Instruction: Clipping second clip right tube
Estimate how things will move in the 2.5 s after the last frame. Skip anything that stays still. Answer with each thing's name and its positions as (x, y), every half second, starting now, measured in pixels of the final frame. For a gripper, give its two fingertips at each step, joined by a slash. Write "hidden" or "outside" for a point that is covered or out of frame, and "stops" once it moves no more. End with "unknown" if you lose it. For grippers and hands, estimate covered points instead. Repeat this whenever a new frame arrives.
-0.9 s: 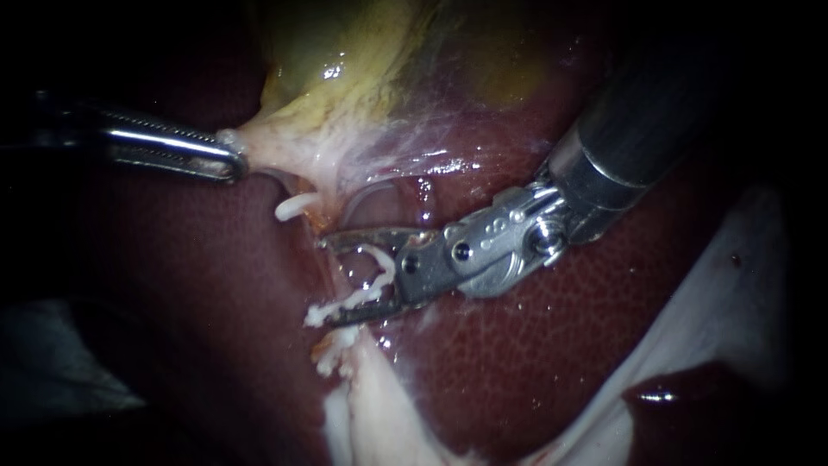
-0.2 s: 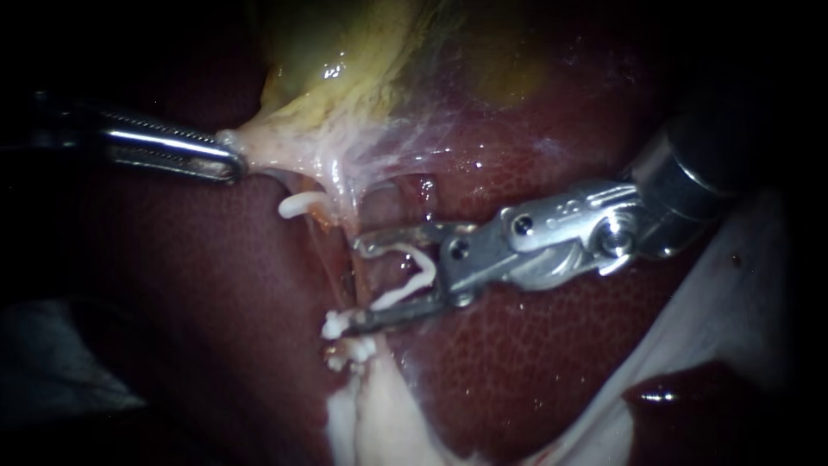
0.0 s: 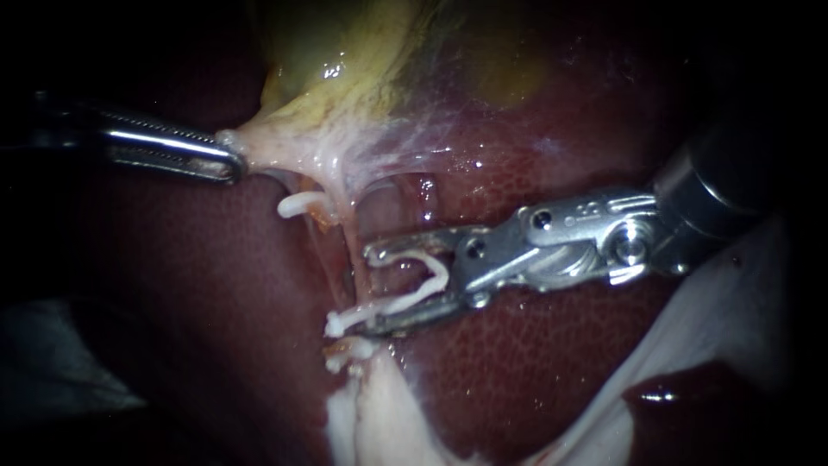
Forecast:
white surgical clip: (395, 289) (396, 293) (371, 299) (354, 309) (336, 318) (335, 321)
right gripper: (365, 250)/(343, 335) (374, 259)/(344, 334) (340, 276)/(327, 335) (318, 288)/(312, 346) (295, 300)/(296, 357) (288, 322)/(290, 347)

